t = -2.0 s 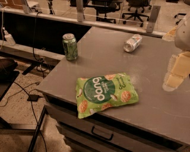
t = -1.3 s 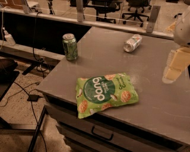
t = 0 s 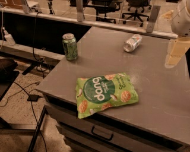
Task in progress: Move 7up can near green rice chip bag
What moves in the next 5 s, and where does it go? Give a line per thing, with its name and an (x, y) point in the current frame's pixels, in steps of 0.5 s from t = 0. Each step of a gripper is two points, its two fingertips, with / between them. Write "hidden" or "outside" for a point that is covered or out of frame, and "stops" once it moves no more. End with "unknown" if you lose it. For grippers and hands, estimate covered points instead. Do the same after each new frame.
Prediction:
robot gripper: (161, 17)/(169, 66) (144, 18)/(164, 60) (141, 13)/(167, 56) (141, 11)/(170, 51) (141, 9)/(175, 41) (139, 11)/(177, 36) (136, 19)/(173, 42) (129, 28)/(163, 48) (124, 33)/(156, 51) (121, 36)/(150, 52) (122, 38)/(144, 51)

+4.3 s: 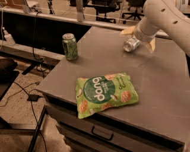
silver 7up can: (133, 43) (133, 43) (132, 43) (132, 43) (135, 42) (139, 40) (143, 39) (147, 41) (156, 46) (159, 52) (153, 63)
robot gripper: (120, 35)/(152, 53) (121, 38)/(146, 51) (122, 40)/(140, 50) (123, 42)/(137, 50) (126, 40)/(140, 48) (130, 38)/(144, 47) (133, 37)/(149, 46) (138, 38)/(156, 48) (149, 43)/(167, 53) (155, 51)/(172, 59) (148, 63)/(164, 70)

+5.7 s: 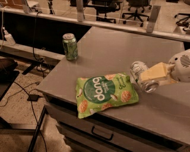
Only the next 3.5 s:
silver 7up can: (144, 77) (145, 77) (146, 78) (145, 80) (143, 80) (143, 81) (144, 85) (143, 85)
robot gripper: (140, 79)/(154, 83) (141, 78)/(156, 84) (142, 79)/(156, 85) (141, 81)/(156, 87) (140, 81)/(155, 87) (137, 79)/(156, 87) (133, 74)/(163, 88) (143, 62)/(165, 89)

